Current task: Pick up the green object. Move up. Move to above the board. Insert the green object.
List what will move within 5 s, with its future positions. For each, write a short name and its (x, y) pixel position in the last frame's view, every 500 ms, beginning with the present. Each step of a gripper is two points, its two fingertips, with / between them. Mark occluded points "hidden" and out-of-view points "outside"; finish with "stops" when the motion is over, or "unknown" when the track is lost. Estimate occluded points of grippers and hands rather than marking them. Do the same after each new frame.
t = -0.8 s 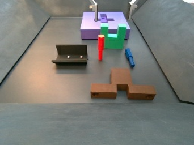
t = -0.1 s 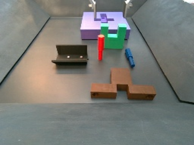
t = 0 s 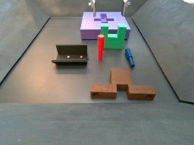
green U-shaped block: (113, 37) (113, 37) (113, 37) (113, 37) (113, 37) (113, 37) (113, 36) (112, 36) (114, 35) (115, 32) (117, 19)
gripper: (95, 15)/(121, 15) (93, 8)/(117, 9) (92, 16)/(113, 17) (90, 28)/(110, 28) (92, 31)/(111, 31) (93, 32)/(112, 32) (99, 33)/(107, 33) (98, 33)/(107, 33) (100, 32)/(108, 32) (101, 31)/(110, 31) (101, 13)/(111, 13)

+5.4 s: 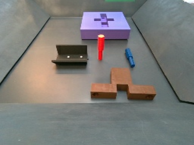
green U-shaped block: (121, 0) hidden hidden hidden hidden hidden (101, 1) (102, 3) (102, 5) (104, 10) (104, 11)
gripper: outside outside outside outside outside outside outside outside outside/(98, 1) (91, 6)/(99, 7) (92, 6)/(99, 7)

